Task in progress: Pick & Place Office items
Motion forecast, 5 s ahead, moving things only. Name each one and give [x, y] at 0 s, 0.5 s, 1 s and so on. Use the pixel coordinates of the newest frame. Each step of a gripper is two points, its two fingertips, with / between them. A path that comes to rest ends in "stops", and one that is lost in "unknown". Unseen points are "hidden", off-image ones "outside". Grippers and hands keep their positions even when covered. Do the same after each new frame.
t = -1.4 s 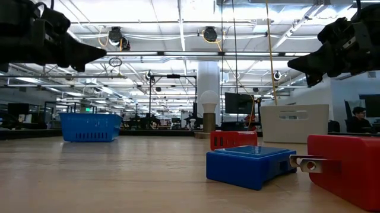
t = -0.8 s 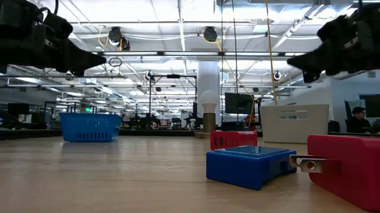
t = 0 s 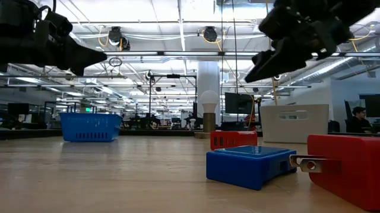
red USB charger: [234, 141] [234, 141] [234, 141] [234, 139] [235, 125] [244, 22] [295, 0] [313, 14] [303, 40] [299, 53] [296, 58]
robot's left gripper: [108, 58]/[108, 57] [107, 53]/[106, 52] [105, 50]/[104, 49] [105, 48]/[104, 47] [105, 48]/[104, 47] [105, 49]/[105, 48] [107, 51]/[106, 50] [107, 51]/[106, 50] [107, 56]/[106, 56] stops
robot's right gripper: [253, 89]/[246, 91] [238, 114]/[216, 108] [245, 147]/[213, 139] [244, 152]/[214, 144] [243, 165]/[220, 160] [244, 43]/[225, 51] [292, 4]/[281, 14] [314, 18]/[304, 29] [300, 46]/[294, 54] [293, 68]/[289, 74] [292, 73]/[289, 79]

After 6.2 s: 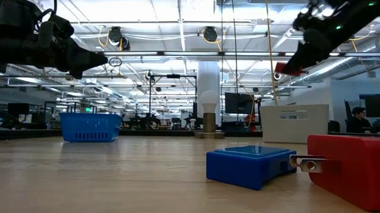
red USB charger: [289, 69] [288, 105] hidden hidden hidden hidden hidden hidden hidden hidden hidden
robot's left gripper: [109, 61]/[108, 60] [108, 63]/[108, 63] [108, 64]/[108, 63] [108, 65]/[108, 65] [108, 65]/[108, 65] [108, 65]/[108, 64] [108, 65]/[108, 64] [108, 68]/[107, 67] [109, 70]/[108, 70] [108, 74]/[108, 74] [110, 79]/[110, 78]
robot's right gripper: [283, 79]/[285, 80] [277, 114]/[279, 112] [274, 130]/[276, 127] [274, 139]/[274, 136] [273, 135]/[274, 132] [268, 59]/[268, 65] [296, 34]/[295, 37] [293, 64]/[292, 65] [300, 66]/[300, 66] [292, 73]/[292, 73] [292, 73]/[292, 73]

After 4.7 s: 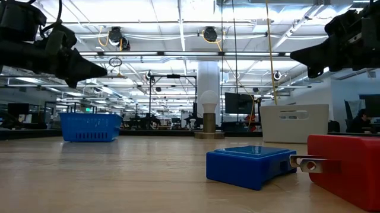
flat blue plastic box: [252, 166] [252, 166] [252, 166] [252, 166] [252, 166] [255, 164] [264, 161] [280, 156] [290, 153] stops
robot's left gripper: [108, 74]/[108, 73] [122, 74]/[121, 73] [181, 63]/[181, 62] [248, 41]/[219, 17] [270, 107]/[232, 94] [277, 134]/[230, 126] [270, 159]/[221, 158] [267, 151]/[246, 156] [263, 140]/[258, 131] [278, 130]/[285, 119] [280, 162]/[291, 153]
robot's right gripper: [292, 73]/[292, 73] [293, 73]/[293, 73] [295, 74]/[295, 74] [294, 80]/[294, 80] [294, 83]/[294, 83] [293, 85]/[293, 85] [293, 87]/[293, 87] [293, 87]/[293, 87] [293, 87]/[293, 87] [291, 85]/[291, 85] [290, 84]/[290, 84]

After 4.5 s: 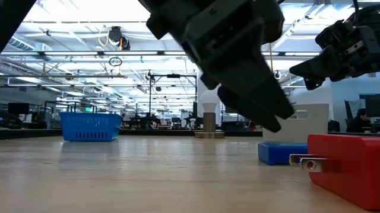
flat blue plastic box: [290, 153] [290, 153] [269, 149] [250, 148] [231, 146] [227, 146] [226, 146] [227, 132] [210, 26] hidden [112, 28]
robot's left gripper: [278, 130]/[285, 119] [280, 162]/[291, 153] [245, 165]/[253, 171] [216, 147]/[219, 150] [221, 134]/[224, 140] [224, 121]/[232, 123] [220, 141]/[225, 149] [221, 145]/[219, 146] [221, 24]/[219, 17] outside [113, 36]/[111, 30]

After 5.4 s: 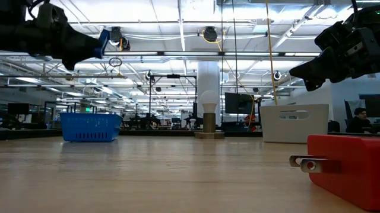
flat blue plastic box: [102, 44] [100, 46] [99, 44] [108, 39] [105, 93] [94, 118] hidden hidden hidden hidden hidden
robot's left gripper: [105, 50]/[103, 44] [102, 55]/[101, 49] [102, 54]/[101, 48] [108, 45]/[110, 39] [104, 95]/[105, 94] [94, 117]/[94, 117] [89, 130]/[88, 131] [90, 128]/[88, 131] [126, 76]/[129, 73] [124, 51]/[124, 50] [115, 47]/[115, 47]

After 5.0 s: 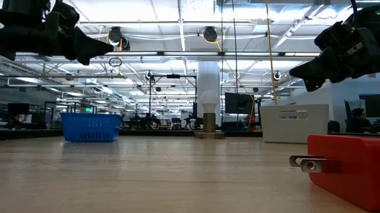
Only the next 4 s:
robot's left gripper: [115, 47]/[115, 47] [101, 48]/[101, 48] [101, 65]/[100, 64] stops
robot's right gripper: [291, 86]/[291, 86] [291, 87]/[291, 87] [289, 85]/[289, 85] [283, 69]/[283, 69] [303, 70]/[303, 70] [373, 121]/[357, 124] outside outside outside

